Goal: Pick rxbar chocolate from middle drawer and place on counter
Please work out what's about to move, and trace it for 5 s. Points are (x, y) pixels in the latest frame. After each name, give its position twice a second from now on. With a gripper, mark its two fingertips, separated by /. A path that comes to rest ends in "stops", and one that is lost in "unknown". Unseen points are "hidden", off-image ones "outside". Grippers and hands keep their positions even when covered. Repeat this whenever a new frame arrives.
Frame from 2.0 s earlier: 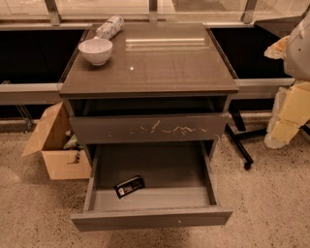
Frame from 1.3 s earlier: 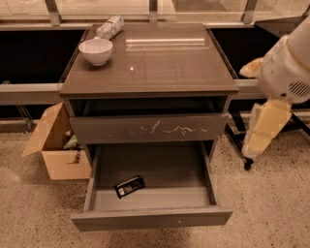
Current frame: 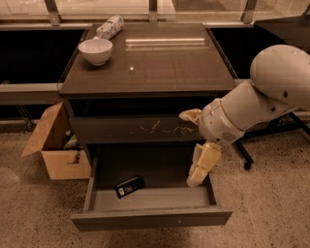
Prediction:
robot gripper with yellow fingers: (180, 116)/(191, 184) (162, 136)/(176, 196) (146, 158)/(159, 213) (144, 161)/(152, 212) (142, 161)/(151, 212) (140, 159)/(148, 206) (139, 157)/(144, 201) (134, 159)/(138, 200) (133, 159)/(135, 199) (131, 161)/(131, 201) (129, 164)/(128, 202)

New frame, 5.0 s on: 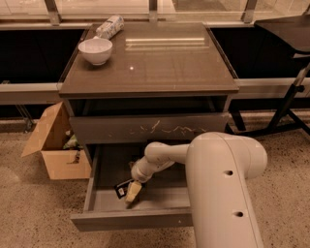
black rxbar chocolate bar: (129, 186) (130, 186) (132, 184) (134, 182) (137, 178) (138, 178) (136, 178) (127, 175) (118, 170) (120, 164) (128, 148)
robot gripper with yellow fingers: (129, 164)/(128, 202) (126, 171)/(125, 196) (122, 180)/(123, 190) (123, 179)/(125, 189) (124, 174)/(129, 186) (124, 173)/(131, 186) (121, 172)/(127, 186) (111, 168)/(117, 184) (100, 163)/(107, 181) (102, 156)/(109, 175) (110, 139)/(116, 159)

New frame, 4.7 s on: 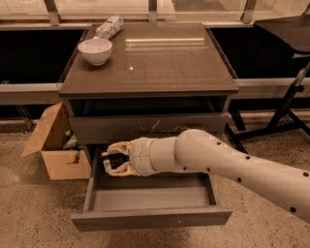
black rxbar chocolate bar: (121, 162) (131, 141) (139, 130) (151, 117) (171, 87) (184, 67) (186, 64) (187, 61) (191, 54) (196, 47) (199, 46)
robot gripper with yellow fingers: (102, 154)/(109, 173) (114, 131)/(119, 152) (122, 119)/(127, 140) (135, 105)/(139, 126) (159, 75)/(161, 96) (174, 55)/(175, 75) (176, 52)/(176, 71) (178, 47)/(178, 65) (182, 42)/(181, 57) (188, 34)/(186, 49) (193, 30)/(189, 44)

